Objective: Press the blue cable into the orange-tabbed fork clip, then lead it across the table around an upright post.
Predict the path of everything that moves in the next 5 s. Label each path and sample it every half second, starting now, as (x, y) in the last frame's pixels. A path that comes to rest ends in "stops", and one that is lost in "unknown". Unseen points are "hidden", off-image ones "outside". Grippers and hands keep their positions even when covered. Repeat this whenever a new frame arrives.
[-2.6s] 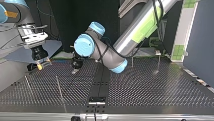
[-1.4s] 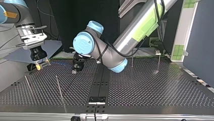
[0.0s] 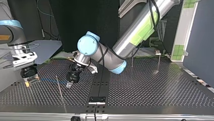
robot's left gripper: (69, 87) (70, 90) (75, 90) (78, 87) (79, 84) stops
robot's right gripper: (32, 82) (31, 87) (38, 83) (44, 80) (49, 74) (54, 68) (56, 62) (58, 59) (60, 57) (61, 53) (59, 51)

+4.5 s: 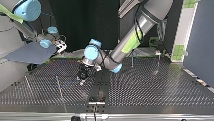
robot's left gripper: (80, 82) (80, 82) (80, 82) (80, 82) (79, 77) (83, 73) (85, 73) (81, 69) (69, 71) (59, 71) (60, 73)
robot's right gripper: (61, 53) (59, 51) (56, 52) (56, 50) stops

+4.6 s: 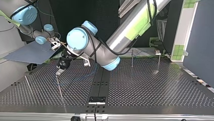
robot's left gripper: (58, 71) (61, 73) (70, 71) (76, 71) (76, 71) (75, 68) (77, 70) (77, 69) (81, 67) (86, 61) (90, 54)

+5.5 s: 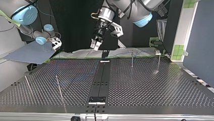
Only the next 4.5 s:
robot's left gripper: (95, 48) (99, 42) (104, 36) (112, 31) (118, 25) (124, 23) (125, 25) stops

